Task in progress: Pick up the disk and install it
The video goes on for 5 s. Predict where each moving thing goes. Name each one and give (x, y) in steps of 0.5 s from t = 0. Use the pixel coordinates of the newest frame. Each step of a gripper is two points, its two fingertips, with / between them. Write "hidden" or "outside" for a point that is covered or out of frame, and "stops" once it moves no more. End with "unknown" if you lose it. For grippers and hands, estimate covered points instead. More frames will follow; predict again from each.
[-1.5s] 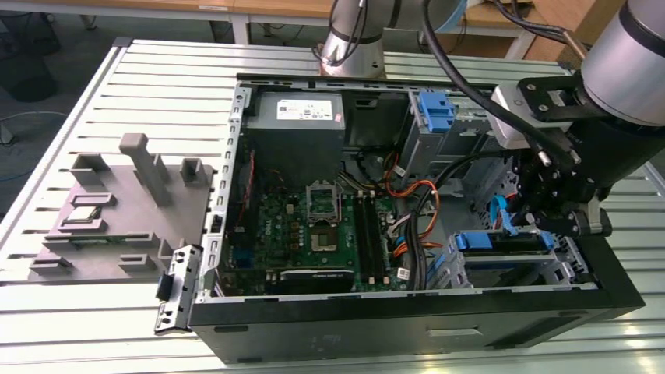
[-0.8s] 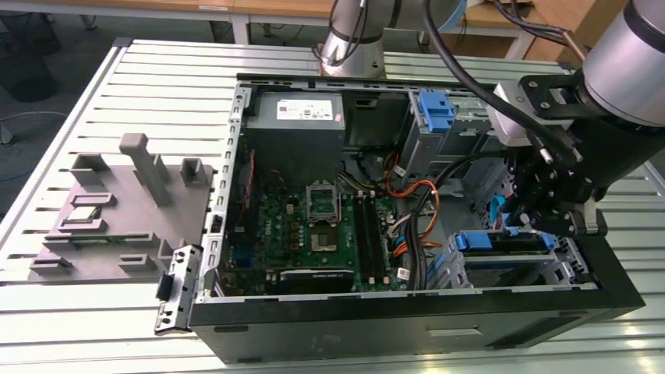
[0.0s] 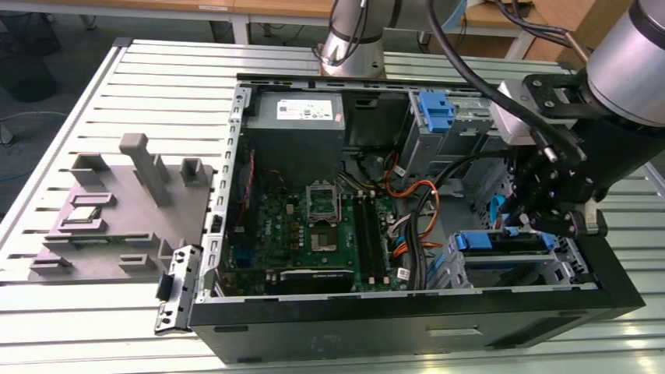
gripper: (515, 210)/(519, 221) (522, 210)/(526, 221) (525, 210)/(530, 221) (526, 209)/(530, 220) (526, 208)/(531, 219) (525, 206)/(530, 217) (524, 203)/(529, 214) (526, 201)/(531, 211) (530, 198)/(535, 209) (535, 196)/(540, 207) (538, 195)/(543, 205)

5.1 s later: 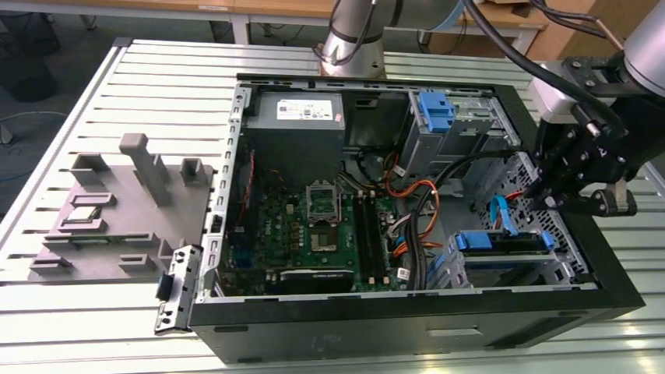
gripper: (539, 194)/(544, 205) (541, 192)/(546, 203) (540, 190)/(545, 200) (539, 187)/(544, 197) (542, 182)/(547, 192) (546, 182)/(550, 192) (545, 184)/(550, 194) (544, 186)/(549, 196) (542, 188)/(547, 198) (538, 191)/(543, 200) (531, 193)/(536, 203)

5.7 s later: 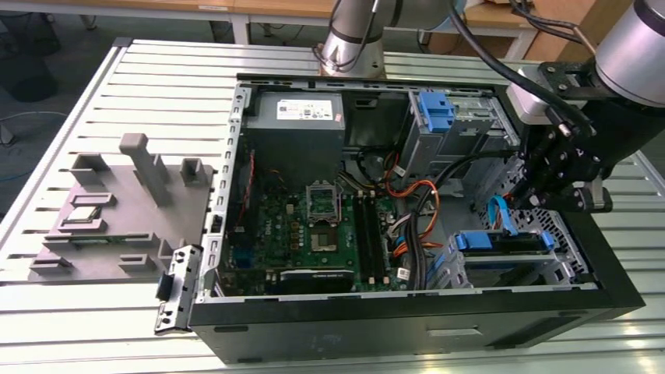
gripper: (525, 194)/(529, 204) (525, 194)/(530, 204) (526, 195)/(530, 204) (526, 195)/(530, 204) (527, 197)/(529, 202) (527, 197)/(529, 202) (529, 201)/(531, 205) (531, 206)/(533, 211) (533, 208)/(535, 213) (535, 211)/(537, 216) (537, 216)/(539, 221)

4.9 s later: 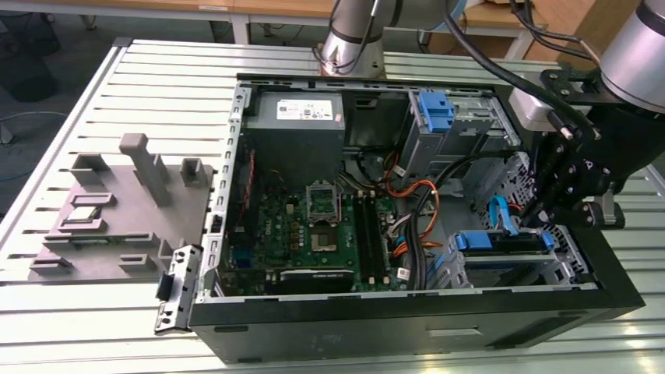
gripper: (537, 216)/(539, 221) (536, 219)/(538, 224) (537, 222)/(539, 227) (536, 224)/(538, 229) (534, 225)/(537, 230) stops

